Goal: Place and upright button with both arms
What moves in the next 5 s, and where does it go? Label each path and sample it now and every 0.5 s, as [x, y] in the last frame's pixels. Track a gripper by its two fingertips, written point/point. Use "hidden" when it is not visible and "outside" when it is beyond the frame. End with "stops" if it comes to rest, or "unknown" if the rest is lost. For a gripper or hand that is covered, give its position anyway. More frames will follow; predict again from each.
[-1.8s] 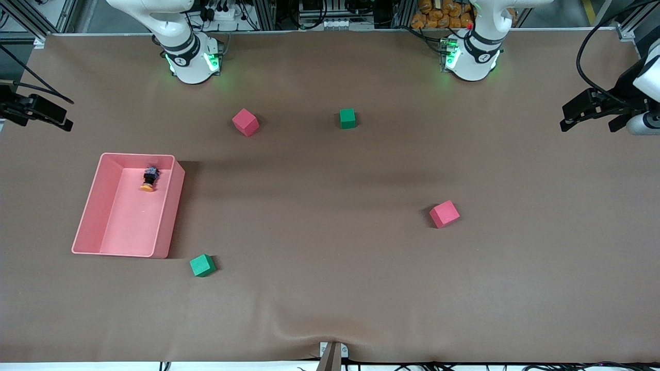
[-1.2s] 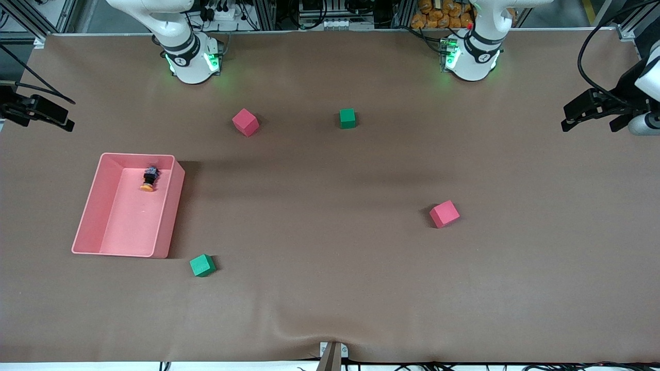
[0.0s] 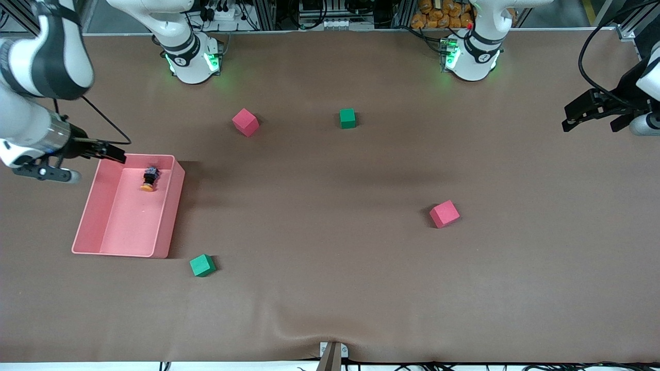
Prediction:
black push button with orange cap: [150, 178] [150, 178] [150, 178] [150, 178] [150, 178] [150, 178] [148, 179] [141, 181] [132, 183] [123, 185] hidden
robot's right gripper: [90, 155]/[122, 159] [109, 165]/[138, 170] [122, 173]/[149, 178] [135, 175]/[160, 178] [137, 176]/[162, 178] [138, 176]/[163, 178] [144, 178]/[157, 179] [140, 178]/[152, 179] [131, 183]/[143, 184] [122, 184]/[136, 185] [133, 186]/[147, 185]

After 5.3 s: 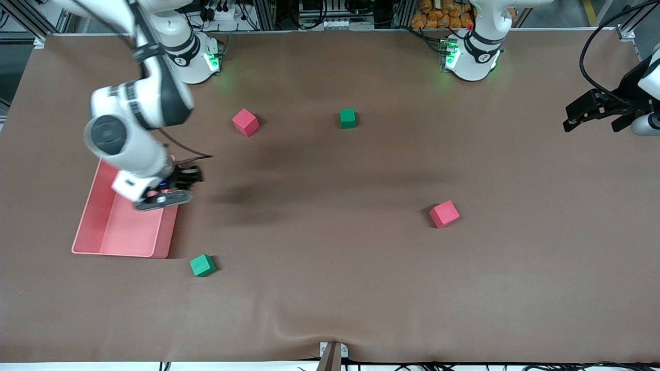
robot's left gripper: [567, 129]/[612, 128] [567, 129]/[612, 128] [567, 129]/[612, 128] [567, 129]/[612, 128] [567, 129]/[612, 128] [566, 129]/[610, 128] [548, 138]/[589, 138] [490, 147]/[528, 152] [433, 172]/[468, 175] [379, 181]/[411, 179] [344, 192]/[374, 189]
robot's right gripper: [174, 188]/[188, 185] [245, 181]/[260, 180] [304, 189]/[318, 189] [333, 195]/[345, 196] [331, 195]/[355, 195] [304, 194]/[334, 197] [223, 192]/[259, 193] [142, 191]/[179, 187] [99, 193]/[137, 184] [84, 192]/[119, 181] [82, 191]/[117, 180]

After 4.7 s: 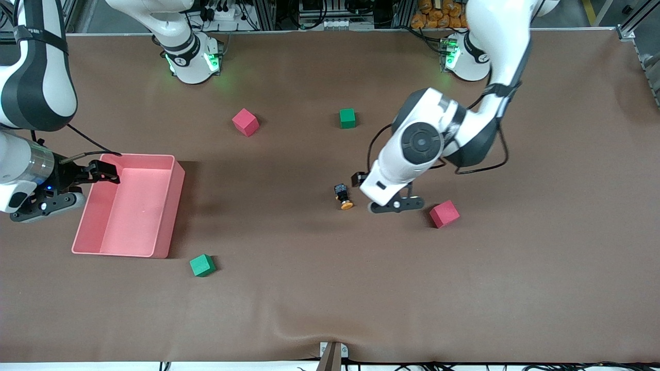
black push button with orange cap: [343, 197] hidden hidden hidden hidden hidden hidden hidden [335, 184] [333, 163] [332, 153]
robot's left gripper: [361, 185]/[392, 182] [337, 193]/[366, 190] [335, 197]/[362, 194] [330, 199]/[356, 196] [328, 199]/[354, 195] [331, 198]/[349, 195] [334, 198]/[345, 196] [335, 200]/[346, 198] [326, 193]/[337, 188] [322, 162]/[332, 155] [329, 154]/[338, 148]
robot's right gripper: [82, 192]/[117, 180] [82, 191]/[117, 179] [81, 189]/[115, 178] [68, 174]/[104, 163] [46, 160]/[82, 152] [45, 155]/[82, 151] [37, 143]/[75, 146] [32, 135]/[72, 137] [23, 130]/[65, 131] [21, 128]/[63, 130] [37, 142]/[77, 144]

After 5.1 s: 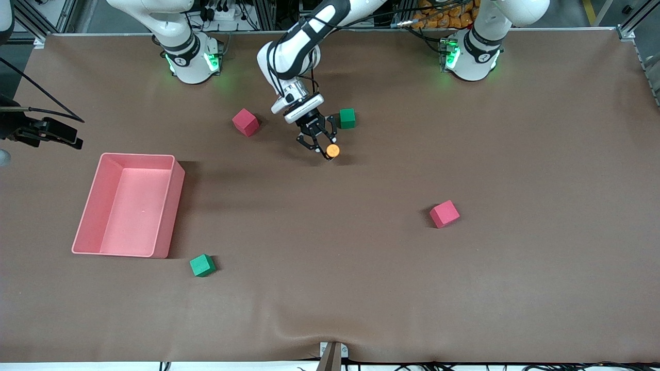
robot's left gripper: [327, 157]/[336, 151] [324, 162]/[334, 156] [328, 168]/[338, 163] [326, 169]/[339, 163] [317, 169]/[341, 157] [313, 147]/[337, 136] [305, 132]/[332, 120] [327, 128]/[360, 115] [381, 137]/[419, 127] [463, 130]/[507, 127] [542, 124]/[589, 127]

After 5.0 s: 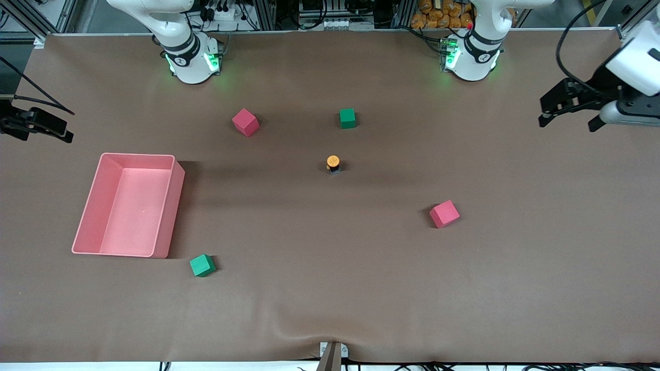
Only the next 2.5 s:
robot's left gripper: [542, 124]/[588, 127] [539, 109]/[583, 109] [526, 114]/[569, 113] [542, 127]/[586, 126] [561, 136]/[605, 136] [572, 137]/[618, 138]

